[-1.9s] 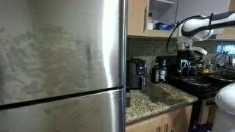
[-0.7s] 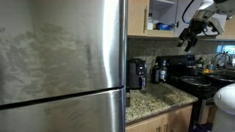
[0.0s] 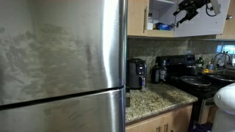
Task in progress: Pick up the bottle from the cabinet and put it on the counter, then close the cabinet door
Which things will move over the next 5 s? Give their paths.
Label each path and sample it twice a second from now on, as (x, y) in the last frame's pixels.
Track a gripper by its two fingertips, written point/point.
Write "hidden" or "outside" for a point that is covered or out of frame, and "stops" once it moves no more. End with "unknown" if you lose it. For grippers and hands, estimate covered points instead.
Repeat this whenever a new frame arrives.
gripper: (180, 23)/(174, 16) (177, 18)/(171, 12) (170, 7)/(164, 0) (169, 10)/(163, 4) (164, 10)/(157, 5) (161, 16)/(154, 12) (158, 14)/(152, 10) (159, 15)/(152, 13) (158, 16)/(151, 13) (154, 18)/(147, 14) (154, 17)/(147, 14)

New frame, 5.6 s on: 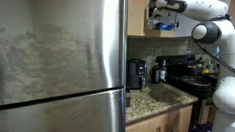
clear bottle with white contents: (150, 22) (150, 22) (150, 22) (152, 22) (155, 22) stops
gripper: (155, 17)/(147, 15) (154, 17)/(147, 15) (154, 16)/(148, 14) (155, 17)/(151, 15) (161, 12)/(157, 11) (176, 10)/(172, 7) (182, 16)/(175, 13) (180, 16)/(173, 13) (171, 13)/(165, 11) (166, 13)/(160, 11) (164, 13)/(158, 11)

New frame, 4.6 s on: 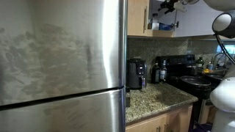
clear bottle with white contents: (155, 22) (155, 22) (155, 22) (155, 22) (155, 22) (155, 22) (155, 22) (155, 21) (157, 18) (165, 18) (173, 30)
gripper: (165, 13)/(159, 11) (164, 14)/(158, 11) (162, 14)/(155, 12) (160, 16)/(153, 14) (159, 15)/(152, 13) (159, 17)/(152, 15) (158, 18)/(152, 16) (156, 17)/(152, 16) (159, 11)/(155, 10) (167, 11)/(162, 10) (173, 23)/(169, 22)

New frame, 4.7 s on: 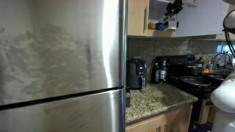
clear bottle with white contents: (170, 22) (175, 37) (173, 47) (171, 58) (168, 65) (166, 70) (163, 75) (163, 77) (163, 79) stops
gripper: (170, 16)/(166, 15) (174, 30)/(170, 29) (172, 51)/(168, 50) (172, 51)/(168, 50) (166, 61)/(162, 60) (164, 66)/(160, 65) (165, 68)/(160, 68) (164, 72)/(160, 71) (165, 74)/(160, 74) stops

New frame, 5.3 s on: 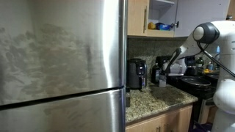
gripper: (170, 74)/(163, 75) (184, 79)/(176, 81) (195, 81)/(185, 82) (191, 78)/(182, 80) (187, 76)/(179, 77) (178, 66)/(171, 68) (181, 50)/(174, 54) (191, 33)/(183, 38) (220, 21)/(207, 23) outside outside

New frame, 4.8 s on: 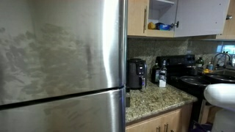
wooden cabinet door: (201, 17) (201, 17) (201, 17) (201, 17) (200, 17) (198, 17) (187, 17) (175, 17) (170, 17) (168, 17) (167, 17)
gripper: outside outside outside outside/(233, 8) (230, 19)/(224, 10) (225, 17)/(220, 8) (206, 21)/(201, 13) (197, 27)/(191, 20) (175, 33)/(168, 29) (175, 32)/(167, 28) (165, 27)/(158, 23)

